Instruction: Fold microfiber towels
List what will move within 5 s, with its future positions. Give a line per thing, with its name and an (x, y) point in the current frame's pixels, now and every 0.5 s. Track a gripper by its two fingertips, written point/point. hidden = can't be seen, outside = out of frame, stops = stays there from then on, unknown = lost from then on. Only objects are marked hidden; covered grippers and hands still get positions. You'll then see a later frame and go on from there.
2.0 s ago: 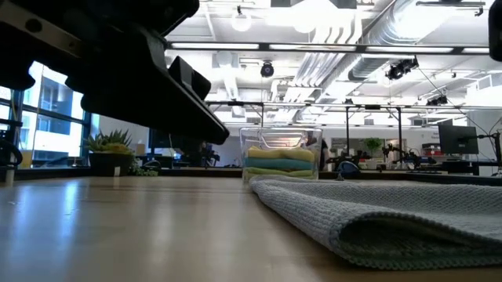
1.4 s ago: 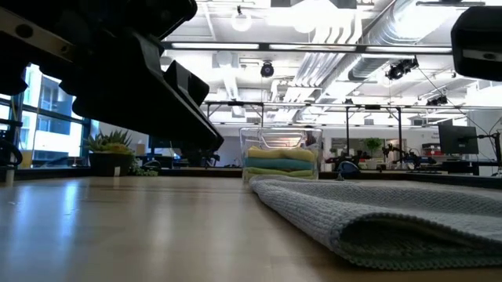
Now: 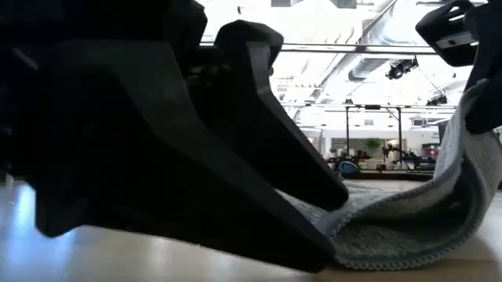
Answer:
gray microfiber towel: (412, 205) (424, 200) (367, 147) (341, 142) (323, 158) (317, 172) (319, 178) stops
robot's left gripper: (337, 195)/(323, 243) (346, 241)/(346, 245) (280, 128)/(280, 128) (255, 96)/(255, 96) (255, 121)/(255, 121) (260, 147)/(260, 147) (245, 137)/(251, 141) (248, 170)/(249, 170) (254, 167)/(254, 167) (264, 135)/(264, 135) (270, 174)/(270, 174)
robot's right gripper: (460, 131)/(460, 131) (460, 124)/(460, 124) (488, 111)/(488, 111) (407, 92)/(407, 92) (350, 127)/(350, 127) (343, 137)/(343, 137) (350, 165)/(350, 165) (347, 159)/(349, 153) (312, 145)/(312, 146) (302, 185)/(302, 185) (299, 181)/(299, 181)

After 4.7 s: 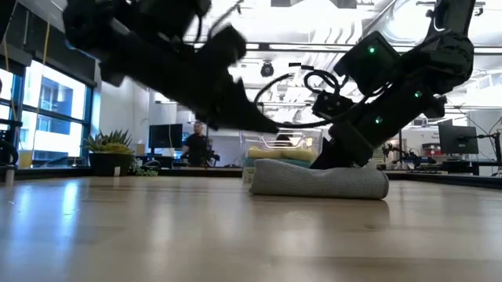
robot's left gripper: (277, 126)/(277, 126) (268, 190)/(268, 190) (268, 192)/(268, 192) (267, 193)/(267, 193) (267, 193)/(267, 193) (266, 194)/(266, 194) (266, 194)/(266, 194) (267, 193)/(267, 193) (255, 140)/(255, 140) (256, 168)/(254, 182) (269, 185)/(269, 194)
robot's right gripper: (301, 183)/(301, 183) (298, 179)/(298, 179) (282, 173)/(282, 173) (284, 159)/(284, 159) (337, 171)/(337, 171) (350, 187)/(350, 187) (339, 161)/(339, 161) (320, 186)/(320, 186) (317, 186)/(317, 186) (314, 184)/(314, 184) (313, 183)/(313, 183)

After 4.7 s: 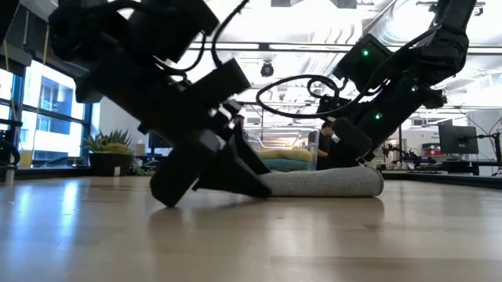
gray microfiber towel: (318, 182) (322, 180) (326, 178) (329, 175) (328, 162) (327, 149) (314, 135) (294, 120) (278, 112) (281, 131) (280, 140)
robot's left gripper: (269, 170)/(268, 187) (268, 190)/(268, 191) (286, 182)/(286, 182) (300, 173)/(300, 173) (307, 164)/(307, 164) (265, 119)/(265, 111) (187, 109)/(183, 98) (175, 114)/(172, 105) (173, 119)/(169, 110) stops
robot's right gripper: (313, 183)/(313, 183) (312, 179)/(312, 179) (346, 134)/(339, 139) (347, 183)/(334, 162) (333, 192)/(326, 175) (333, 180)/(333, 179) (312, 80)/(312, 80) (284, 68)/(284, 68) (274, 99)/(274, 99) (276, 129)/(276, 128) (279, 133)/(278, 129)

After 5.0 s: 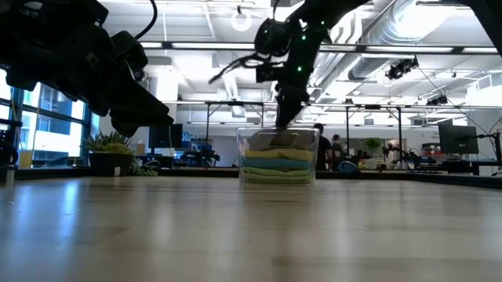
robot's left gripper: (171, 121)/(168, 113) (171, 121)/(166, 113) (171, 121)/(166, 113) (170, 122)/(166, 114) (170, 122)/(166, 114) (171, 121)/(166, 113) (174, 98)/(171, 92) (147, 61)/(147, 61) (141, 60)/(141, 60) (135, 69)/(135, 69) (135, 72)/(135, 72)
robot's right gripper: (279, 133)/(278, 129) (270, 119)/(272, 122) (265, 155)/(265, 156) (278, 139)/(278, 139) (282, 152)/(282, 152) (268, 148)/(268, 148) (269, 119)/(269, 119) (284, 92)/(284, 92) (348, 73)/(348, 73) (379, 76)/(379, 76) (379, 83)/(379, 83)

